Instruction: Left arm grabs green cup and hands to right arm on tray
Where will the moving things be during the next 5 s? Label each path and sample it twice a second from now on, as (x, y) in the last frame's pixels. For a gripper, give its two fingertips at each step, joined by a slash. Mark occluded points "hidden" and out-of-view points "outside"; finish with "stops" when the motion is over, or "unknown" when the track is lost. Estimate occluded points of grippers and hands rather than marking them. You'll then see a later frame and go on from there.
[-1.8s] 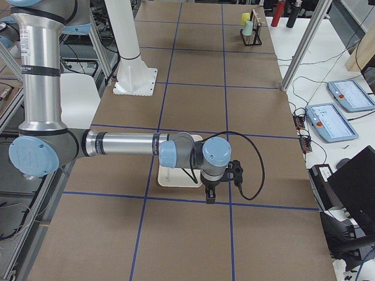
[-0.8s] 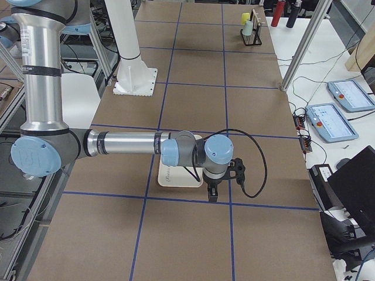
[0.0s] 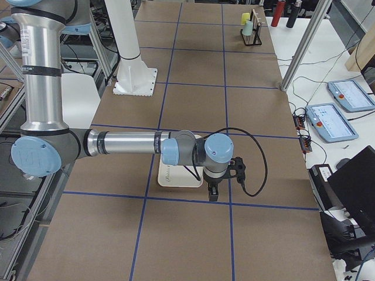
robot's left gripper: outside outside/(223, 2) (231, 2)/(231, 7) (237, 6)/(239, 11) (242, 13)/(244, 19) (244, 19)/(246, 25) (243, 22)/(245, 29) (244, 24)/(246, 30) stops

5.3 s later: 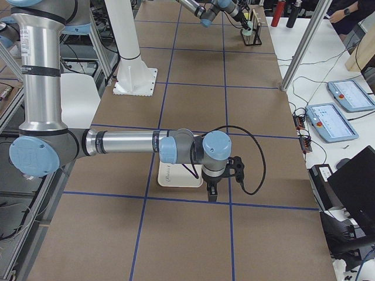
pale green cup: (248, 28) (248, 28) (249, 23) (251, 17) (251, 13) (249, 10) (246, 8) (242, 16) (237, 25) (230, 29) (224, 31)
robot's left gripper: (246, 26)/(248, 32) (246, 26)/(248, 31) (249, 23)/(250, 28) (250, 17)/(252, 22) (251, 6)/(253, 10) (248, 0)/(250, 4) (244, 5)/(248, 6) (240, 15)/(244, 15) (233, 26)/(238, 24) (229, 32)/(235, 29) (225, 34)/(232, 29)
robot's right gripper: (209, 176)/(211, 197) (208, 176)/(210, 197) (208, 176)/(210, 197) (208, 176)/(210, 197) (208, 176)/(210, 197) (213, 169)/(216, 190) (222, 160)/(228, 180) (235, 141)/(239, 158) (242, 110)/(243, 127) (237, 85)/(237, 103) (230, 64)/(229, 82)

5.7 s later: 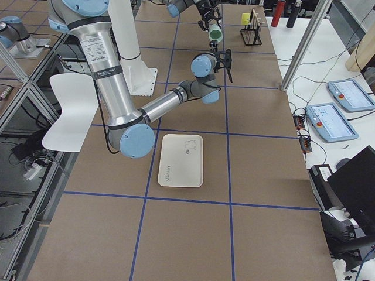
pale green cup: (215, 33) (213, 34) (210, 35) (210, 35) (208, 35) stops
robot's left gripper: (211, 37)/(219, 31) (205, 39)/(214, 33) (205, 38)/(215, 33) (205, 39)/(215, 33) (203, 39)/(213, 34) stops
robot's right gripper: (217, 46)/(217, 64) (212, 41)/(213, 57) (207, 40)/(210, 56) (206, 40)/(209, 56) (207, 41)/(209, 56) (206, 40)/(209, 56) (206, 39)/(208, 54) (206, 39)/(209, 53) (207, 42)/(209, 50) stops

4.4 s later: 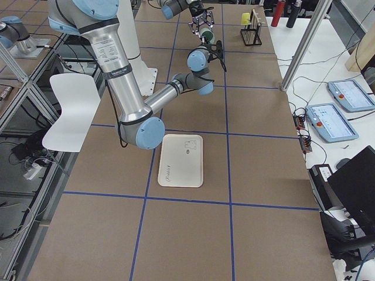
pale green cup: (206, 35) (206, 35) (206, 35) (206, 35) (207, 37) (210, 41) (215, 46) (220, 52) (234, 66) (245, 86) (236, 112)
robot's right gripper: (208, 43)/(209, 49) (207, 42)/(208, 49) (208, 44)/(208, 47) (207, 44)/(208, 47) (207, 44)/(208, 47) (208, 46)/(208, 46) (208, 48)/(208, 48) (217, 57)/(217, 58) (236, 73)/(236, 73) (247, 92)/(247, 93) (235, 123)/(235, 123)

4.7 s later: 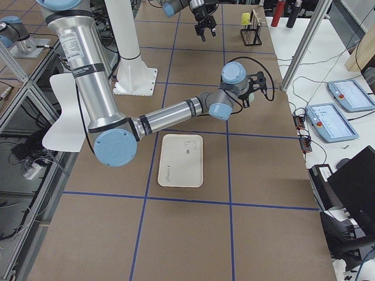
pale green cup: (248, 95) (227, 123) (209, 141) (197, 144) (189, 146) (184, 149) (183, 151) (182, 153) stops
robot's left gripper: (205, 43)/(213, 39) (207, 38)/(214, 38) (208, 38)/(215, 37) (208, 38)/(215, 38) (209, 36)/(214, 39) (211, 32)/(215, 38) (212, 29)/(215, 36) (213, 25)/(216, 31) (215, 19)/(216, 26) (216, 8)/(215, 15) outside/(212, 3)
robot's right gripper: (245, 105)/(245, 105) (226, 134)/(226, 135) (211, 143)/(211, 144) (199, 147)/(199, 147) (191, 148)/(191, 148) (187, 154)/(187, 154) (185, 156)/(185, 157) (184, 148)/(189, 157) (190, 136)/(196, 151) (199, 134)/(205, 150) (205, 135)/(209, 152)

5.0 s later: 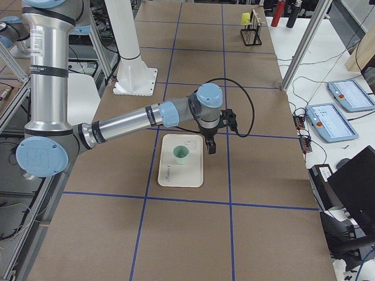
robot's left gripper: outside/(212, 3) outside outside outside/(208, 1) outside/(204, 0) stops
robot's right gripper: (204, 135)/(209, 152) (206, 144)/(209, 162) (204, 163)/(204, 183) (197, 171)/(197, 192) (196, 173)/(195, 194) (194, 176)/(194, 197) (196, 176)/(196, 197) (204, 176)/(204, 198) (210, 179)/(211, 200) stops

